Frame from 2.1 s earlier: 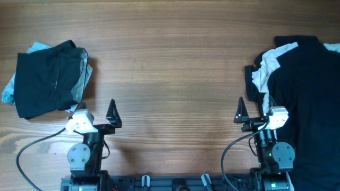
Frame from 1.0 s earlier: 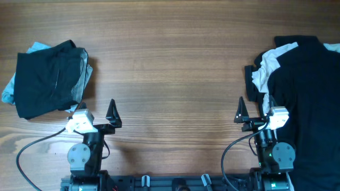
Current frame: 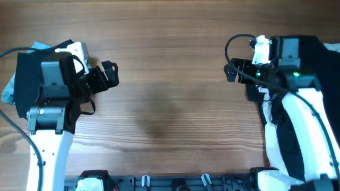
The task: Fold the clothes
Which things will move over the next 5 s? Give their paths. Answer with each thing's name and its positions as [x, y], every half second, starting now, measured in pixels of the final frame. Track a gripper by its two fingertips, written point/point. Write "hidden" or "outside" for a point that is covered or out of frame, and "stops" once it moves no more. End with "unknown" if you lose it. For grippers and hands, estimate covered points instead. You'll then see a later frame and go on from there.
black t-shirt: [311, 114] [311, 114] [311, 114] [278, 115] [237, 116] [213, 115] [201, 112] [188, 110] [171, 103] [155, 94] [163, 86]
robot's left gripper: [88, 74]/[116, 66] [94, 73]/[116, 67] [94, 73]/[116, 67] [86, 68]/[114, 63] [161, 77]/[179, 83] [172, 90]/[172, 90] [87, 66]/[100, 62] [152, 55]/[164, 59] [148, 58]/[148, 58] [85, 31]/[100, 29] [93, 57]/[112, 53]
robot's right gripper: [225, 68]/[250, 71] [267, 80]/[280, 90] [292, 55]/[292, 55] [163, 96]/[179, 86] [223, 67]/[246, 72] [227, 65]/[252, 72] [217, 67]/[242, 73] [214, 68]/[239, 73] [214, 70]/[239, 75] [217, 67]/[242, 73] [211, 68]/[220, 70]

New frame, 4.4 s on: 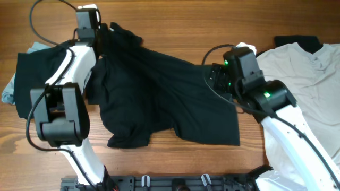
black t-shirt: [154, 95] [161, 88] [168, 80] [173, 76] [173, 76] [173, 76] [174, 77] [177, 79] [179, 81] [181, 83] [183, 84]
white t-shirt: [304, 114] [304, 114] [304, 114] [304, 114] [307, 118] [312, 123] stops
crumpled black garment: [282, 77] [282, 77] [282, 77] [282, 77] [289, 78] [299, 81] stops
robot's left gripper: [97, 30]/[99, 30] [89, 49]/[109, 46] [93, 58]/[112, 54] [90, 65]/[111, 61] [90, 65]/[111, 61] [88, 69]/[111, 64] [87, 70]/[111, 66] [111, 124]/[124, 117] [99, 127]/[99, 127] [116, 81]/[116, 81] [104, 74]/[104, 74]
robot's right gripper: [213, 71]/[238, 76] [214, 68]/[229, 72] [237, 12]/[247, 15] [253, 69]/[253, 69] [298, 95]/[299, 97] [244, 90]/[257, 99] [259, 112]/[259, 113] [269, 104]/[269, 104] [268, 107]/[268, 107] [248, 78]/[258, 85] [245, 76]/[255, 82]

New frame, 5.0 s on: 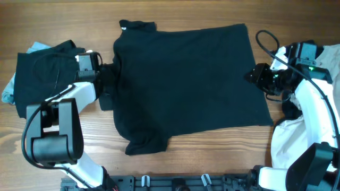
black t-shirt: [183, 84] [176, 83] [168, 81] [168, 86] [167, 90] [169, 93] [175, 92] [180, 92] [180, 90] [172, 86] [168, 83]
robot's left gripper: [104, 74]/[104, 74] [113, 72]/[114, 71] [93, 68]/[94, 68] [95, 73]/[102, 70] [116, 125]/[116, 125] [109, 127]/[110, 125] [113, 84]/[116, 82] [114, 115]/[118, 112] [118, 72]/[118, 72] [106, 67]/[109, 65] [100, 88]/[107, 85]
robot's right gripper: [245, 76]/[255, 82] [233, 81]/[242, 85] [231, 86]/[240, 91] [254, 108]/[256, 110] [251, 63]/[261, 70] [228, 64]/[235, 67] [248, 70]/[251, 72] [251, 61]/[261, 67] [249, 63]/[258, 69] [248, 73]/[251, 74] [244, 55]/[244, 55]

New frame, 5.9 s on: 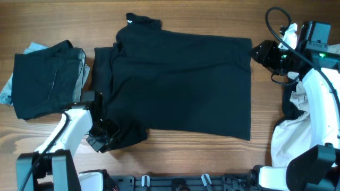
black t-shirt: [171, 83] [172, 82] [173, 81] [172, 80] [172, 76] [172, 77] [172, 78] [173, 79] [175, 74] [176, 70] [176, 70]
robot's left gripper: [112, 148]/[120, 140] [131, 127]/[131, 126] [117, 115]/[117, 115] [115, 112]/[115, 112] [102, 93]/[102, 93] [116, 131]/[124, 124] [121, 131]/[121, 131] [119, 123]/[119, 123] [116, 90]/[116, 89] [121, 77]/[121, 77] [96, 98]/[107, 92]
robot's right gripper: [249, 52]/[259, 59] [253, 71]/[265, 80] [239, 132]/[249, 139] [243, 131]/[243, 131] [248, 108]/[249, 108] [242, 108]/[242, 108] [242, 110]/[242, 110] [242, 110]/[242, 110] [245, 101]/[245, 102] [249, 90]/[250, 92] [246, 97]/[255, 106]

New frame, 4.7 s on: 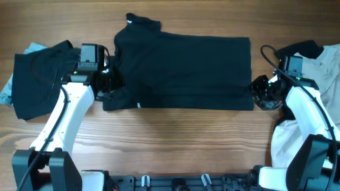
robot's left gripper: [113, 85]/[122, 81] [110, 95]/[112, 95] [110, 86]/[110, 86] [110, 88]/[110, 88] [110, 88]/[111, 88] [128, 90]/[136, 88] [143, 87]/[143, 87] [139, 79]/[146, 77] [133, 79]/[133, 79] [129, 86]/[129, 86] [132, 58]/[133, 58]
robot's right gripper: [246, 89]/[254, 100] [246, 97]/[255, 105] [249, 90]/[256, 95] [238, 91]/[243, 96] [242, 76]/[247, 81] [232, 83]/[237, 87] stops

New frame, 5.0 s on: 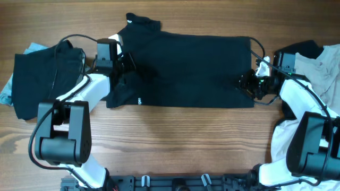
black t-shirt: [177, 68] [177, 68] [176, 68] [178, 70] [183, 73] [183, 73] [177, 81] [172, 87] [172, 87] [172, 89] [173, 93]
robot's left gripper: [132, 58]/[133, 58] [104, 89]/[112, 85] [110, 84]/[110, 84] [109, 85]/[110, 85] [103, 70]/[111, 67] [121, 79]/[121, 79] [111, 99]/[111, 99] [108, 51]/[110, 50] [130, 37]/[143, 33] [142, 41]/[142, 41] [129, 63]/[129, 63]
robot's right gripper: [232, 82]/[237, 86] [235, 88]/[245, 96] [249, 93]/[258, 101] [256, 109]/[256, 109] [265, 81]/[274, 88] [257, 86]/[259, 88] [246, 119]/[247, 120] [262, 67]/[268, 74] [258, 68]/[264, 75] [259, 69]/[265, 75] [254, 53]/[262, 57]

